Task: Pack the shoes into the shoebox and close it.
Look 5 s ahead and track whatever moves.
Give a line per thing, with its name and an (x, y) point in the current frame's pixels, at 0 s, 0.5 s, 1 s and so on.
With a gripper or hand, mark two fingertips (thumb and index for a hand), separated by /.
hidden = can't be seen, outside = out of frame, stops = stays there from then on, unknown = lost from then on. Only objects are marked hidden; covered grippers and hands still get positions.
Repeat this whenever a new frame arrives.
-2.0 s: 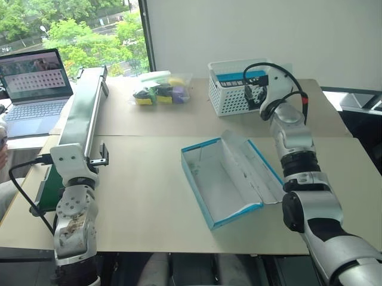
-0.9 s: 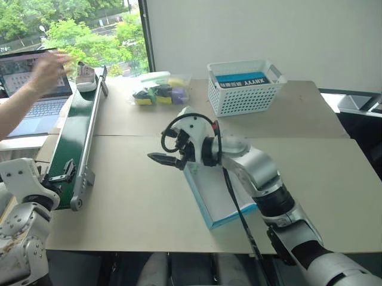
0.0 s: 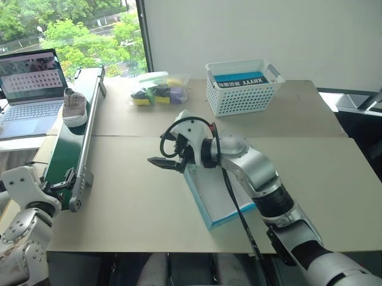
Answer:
grey-brown shoe with white sole: (75, 109) (68, 129) (61, 155) (63, 153) (76, 121) (155, 111) (164, 115) (165, 113) (164, 110) (204, 95) (211, 152)
left gripper: (37, 173)/(73, 169) (38, 179)/(73, 175) (38, 180)/(75, 177) (47, 169)/(78, 168) (64, 142)/(91, 140) (138, 137)/(162, 135) (146, 141)/(170, 138) (148, 138)/(173, 136) (145, 141)/(178, 145) (155, 159)/(179, 176) (166, 167)/(188, 191)
right gripper: (147, 160)/(160, 136) (146, 159)/(159, 136) (148, 158)/(160, 136) (149, 149)/(164, 131) (150, 130)/(169, 122) (168, 123)/(181, 135) (170, 107)/(177, 123) (168, 107)/(173, 117) (166, 108)/(170, 115) (204, 93)/(207, 99) (208, 148)/(211, 151)
human hand: outside outside outside outside (4, 126)/(8, 132) outside (1, 136)/(4, 141) (2, 129)/(8, 133) (2, 126)/(10, 130) (5, 129)/(17, 134) (4, 126)/(19, 135)

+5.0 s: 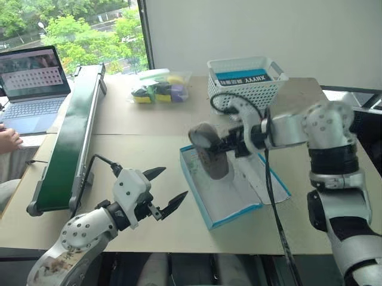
grey-brown shoe with white sole: (211, 152) (223, 170) (223, 170) (218, 173) stops
grey-brown shoe with white sole: hidden hidden hidden hidden hidden (61, 69) (76, 82) (74, 102) (71, 121) (66, 141) (60, 161)
left gripper: (166, 167)/(188, 191) (166, 167)/(189, 191) (165, 170)/(187, 193) (145, 170)/(170, 190) (98, 170)/(129, 179) (51, 169)/(87, 168) (42, 170)/(78, 167) (42, 172)/(78, 169) (42, 174)/(78, 171) (42, 174)/(75, 173) (43, 175)/(72, 174)
right gripper: (208, 148)/(211, 151) (218, 164)/(220, 168) (212, 167)/(217, 163) (198, 161)/(203, 155) (181, 166)/(189, 151) (164, 170)/(175, 147) (162, 174)/(172, 149) (163, 177)/(172, 151) (165, 180)/(173, 154) (164, 183)/(172, 156) (162, 182)/(170, 156)
human hand: (4, 126)/(19, 135) (9, 132)/(25, 138) (9, 130)/(21, 137) (16, 121)/(26, 126) (35, 100)/(41, 97) (54, 79)/(56, 67) (60, 86)/(63, 75) (45, 107)/(48, 99) (29, 129)/(32, 123) (29, 151)/(37, 147) (17, 174)/(28, 165)

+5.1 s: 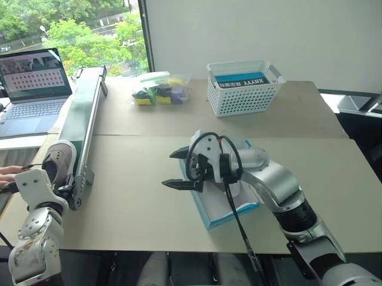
grey-brown shoe with white sole: (58, 165) (67, 123) (166, 126) (169, 129) (174, 125) (197, 119) (218, 175) (214, 192) (211, 196) stops
left gripper: (43, 175)/(71, 175) (57, 141)/(82, 136) (149, 141)/(174, 141) (152, 144)/(176, 144) (152, 148)/(176, 151) (153, 160)/(178, 174) (156, 163)/(179, 178) (157, 164)/(180, 179) (157, 162)/(180, 178) (158, 160)/(180, 176) (159, 160)/(181, 176)
right gripper: (161, 182)/(169, 156) (160, 155)/(174, 138) (161, 129)/(168, 136) (171, 120)/(180, 131) (177, 118)/(182, 125) (200, 110)/(204, 116) (214, 165)/(217, 168) (207, 182)/(211, 185) (202, 179)/(205, 179) (202, 169)/(204, 165) (205, 173)/(207, 170)
human hand: (14, 178)/(26, 169) (18, 173)/(29, 165) (17, 181)/(26, 170) (16, 183)/(24, 169) (18, 179)/(27, 160) (21, 173)/(28, 162) (12, 174)/(17, 178) (17, 167)/(22, 175) (21, 163)/(27, 169) (23, 166)/(27, 170) (23, 167)/(27, 172)

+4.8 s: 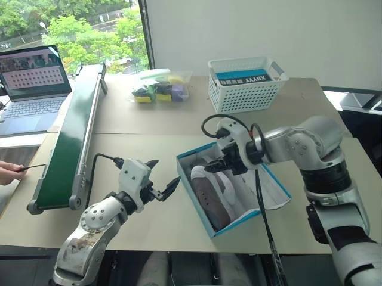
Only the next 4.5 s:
blue shoebox with hinged lid: (225, 185) (224, 186) (224, 186) (225, 186) (226, 186) (228, 179) (226, 173) (224, 181) (219, 186) (219, 186)
left gripper: (159, 160)/(181, 176) (158, 160)/(180, 176) (160, 159)/(181, 175) (162, 158)/(183, 175) (163, 157)/(183, 175) (164, 158)/(184, 176) (164, 158)/(184, 176) (161, 158)/(182, 176) (159, 159)/(181, 176) (152, 155)/(175, 170)
right gripper: (204, 169)/(207, 167) (205, 178)/(208, 176) (218, 188)/(221, 185) (243, 202)/(245, 200) (265, 212)/(267, 209) (266, 200)/(268, 197) (272, 181)/(274, 177) (228, 178)/(232, 175) (191, 178)/(196, 175) (197, 138)/(201, 136)
human hand: (23, 167)/(27, 171) (23, 168)/(26, 173) (25, 169)/(27, 173) (27, 168)/(29, 173) (29, 168)/(31, 173) (23, 172)/(26, 177) (18, 175)/(22, 180) (22, 172)/(25, 177) (22, 173)/(25, 178) (19, 172)/(23, 178)

